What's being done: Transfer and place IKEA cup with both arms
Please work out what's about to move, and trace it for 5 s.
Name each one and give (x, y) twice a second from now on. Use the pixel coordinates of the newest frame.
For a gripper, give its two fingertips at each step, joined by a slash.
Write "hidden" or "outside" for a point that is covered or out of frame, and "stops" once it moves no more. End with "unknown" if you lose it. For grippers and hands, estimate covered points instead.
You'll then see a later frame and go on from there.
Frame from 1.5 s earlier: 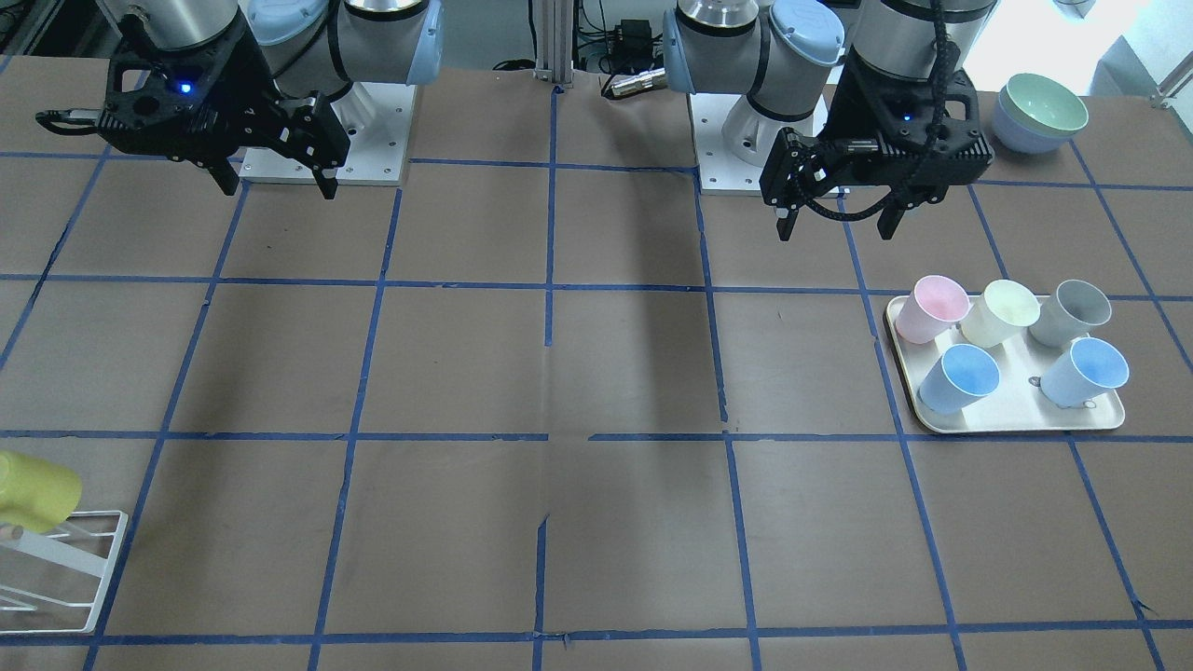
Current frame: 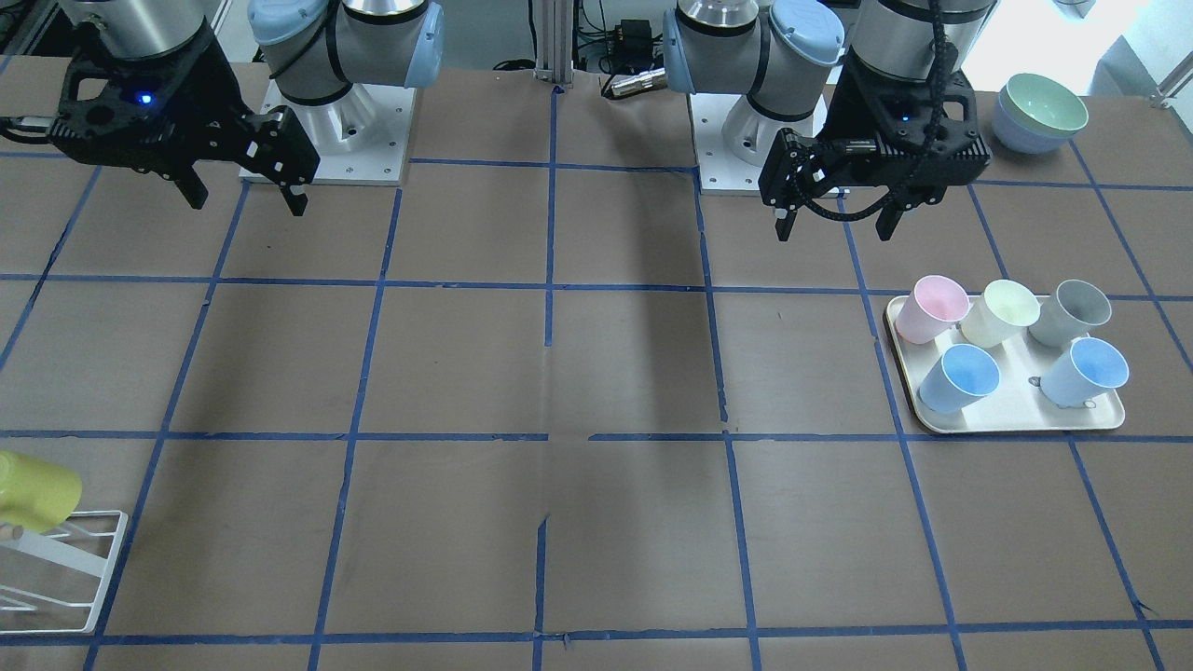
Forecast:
robot's right gripper: (297, 209)/(206, 201) (218, 267)/(124, 262) (122, 331)/(22, 336) (62, 385)/outside (40, 424)/outside (46, 449)/outside (49, 460)/outside (52, 472)/outside (56, 475)/outside (54, 476)/outside (43, 478)/outside

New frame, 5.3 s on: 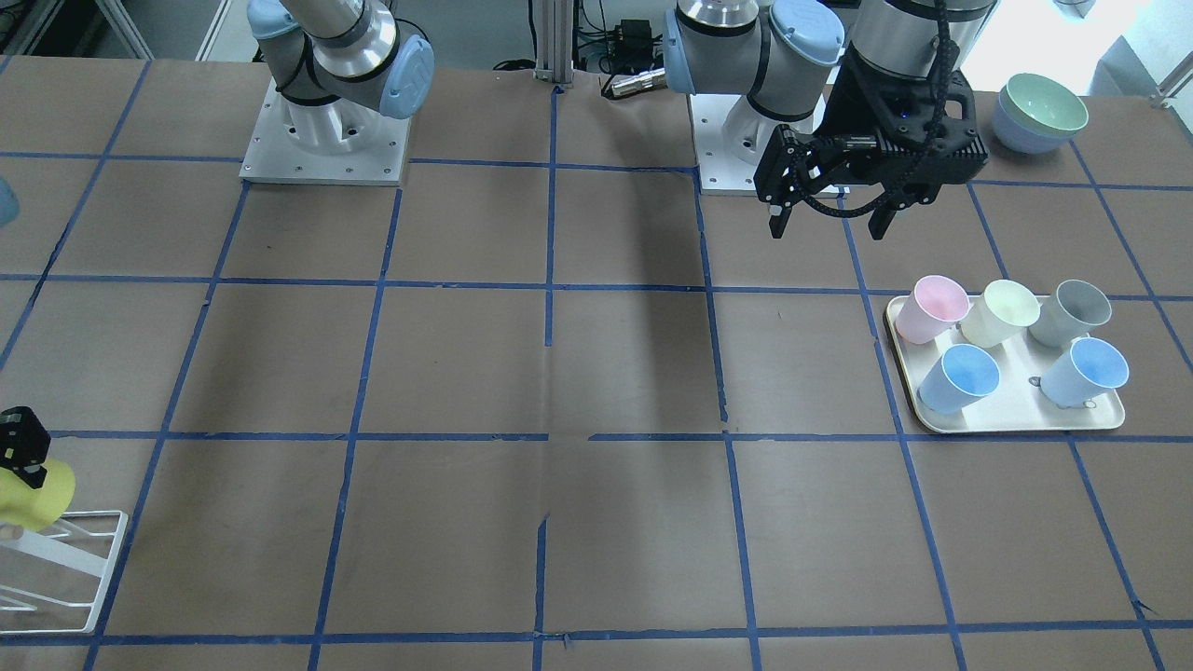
yellow cup: (28, 492) (5, 476) (13, 434) (50, 392) (190, 363) (327, 324) (450, 243) (573, 162) (577, 179) (576, 193) (578, 191)
robot's left gripper: (869, 235)/(779, 233) (869, 234)/(779, 233) (871, 234)/(780, 233) (886, 237)/(796, 237) (908, 239)/(817, 238) (957, 248)/(869, 243) (962, 284)/(894, 271) (878, 316)/(847, 286) (749, 264)/(743, 206) (681, 198)/(673, 117) (656, 173)/(648, 81)
robot's right gripper: (31, 478)/outside outside outside (61, 364)/outside (259, 331)/(193, 358) (430, 287)/(370, 312) (567, 203)/(519, 244) (565, 140)/(551, 193) (559, 175)/(558, 214) (557, 189)/(560, 221) (558, 188)/(561, 220)

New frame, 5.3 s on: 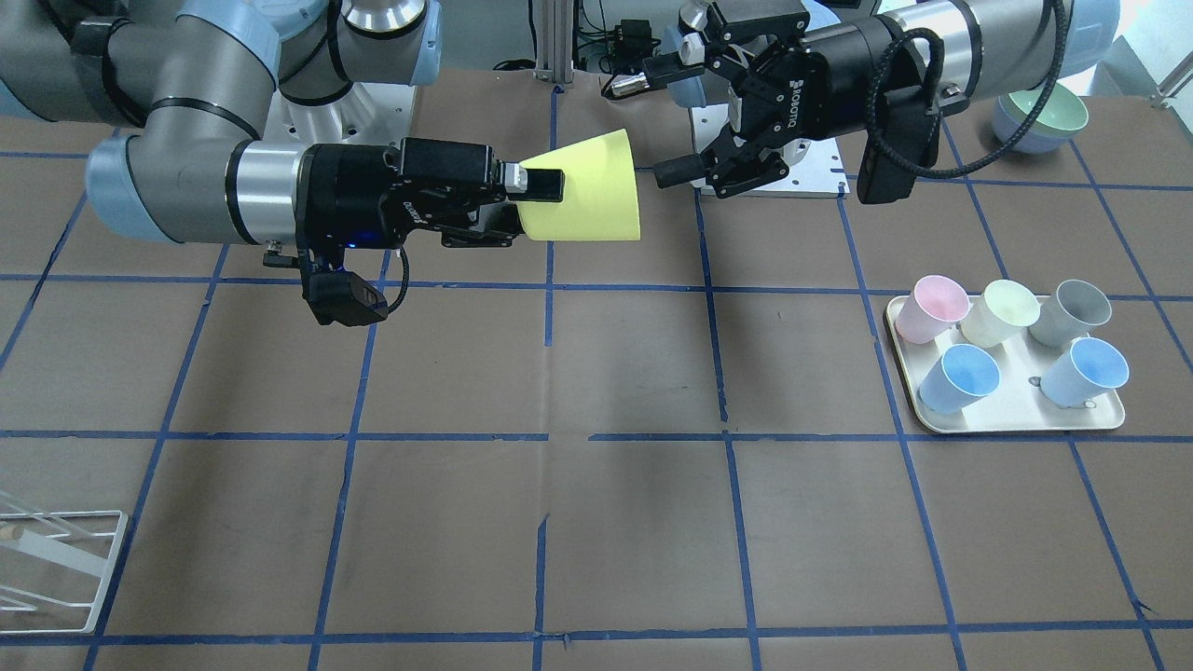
yellow cup: (580, 190) (594, 184) (608, 178) (618, 180) (625, 189) (631, 199) (753, 280) (917, 338) (994, 355) (1070, 372) (1068, 376)
robot's left gripper: (652, 173)/(643, 78) (646, 163)/(639, 72) (636, 152)/(630, 92) (629, 132)/(628, 125) (629, 131)/(629, 128) (644, 154)/(644, 152) (754, 259)/(752, 257) (909, 317)/(906, 316) (1014, 355)/(1012, 355) (1085, 367)/(1083, 366) (1042, 362)/(1040, 362)
robot's right gripper: (562, 185)/(565, 215) (593, 168)/(591, 200) (596, 167)/(594, 197) (596, 168)/(594, 197) (584, 169)/(583, 202) (480, 221)/(500, 248) (403, 301)/(400, 308) (376, 295)/(328, 290) (352, 263)/(273, 249) (320, 215)/(230, 205) (321, 215)/(233, 207)

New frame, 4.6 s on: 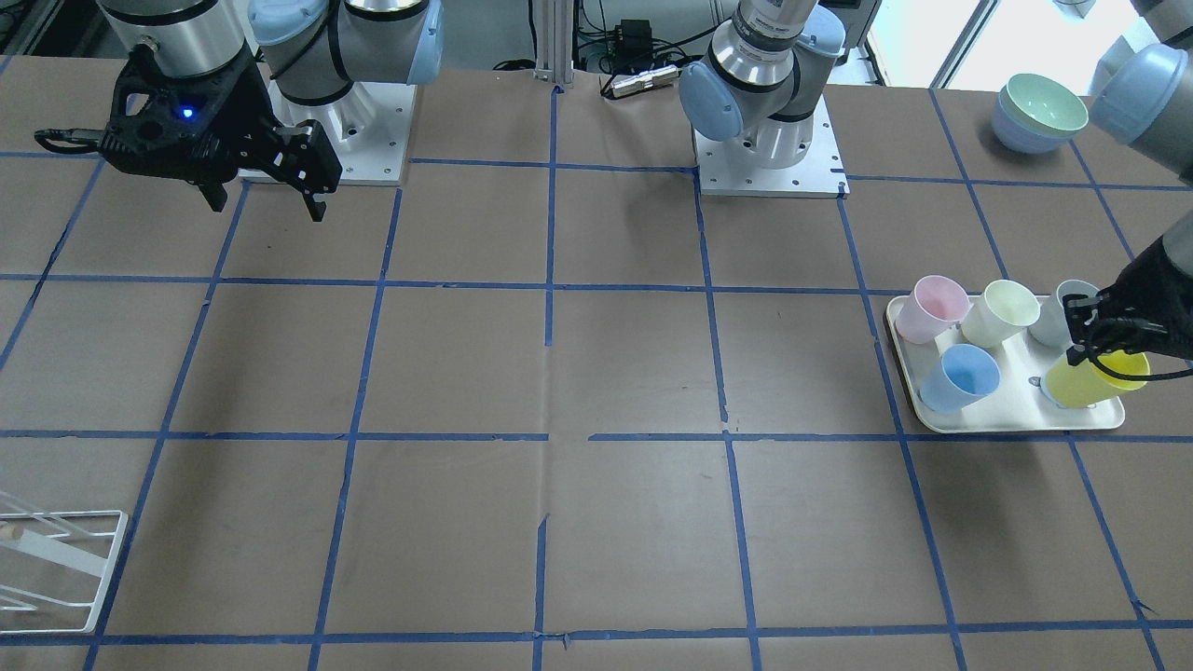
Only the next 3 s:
yellow cup: (1092, 376) (1058, 376) (1031, 374) stops
robot's left gripper: (1076, 361)/(1074, 360) (1033, 363)/(1031, 362) (1040, 357)/(1014, 352) (1090, 318)/(1023, 307) (1031, 242)/(953, 245) (877, 224)/(788, 230) (842, 221)/(753, 223)
robot's right gripper: (316, 214)/(226, 205) (329, 214)/(242, 207) stops

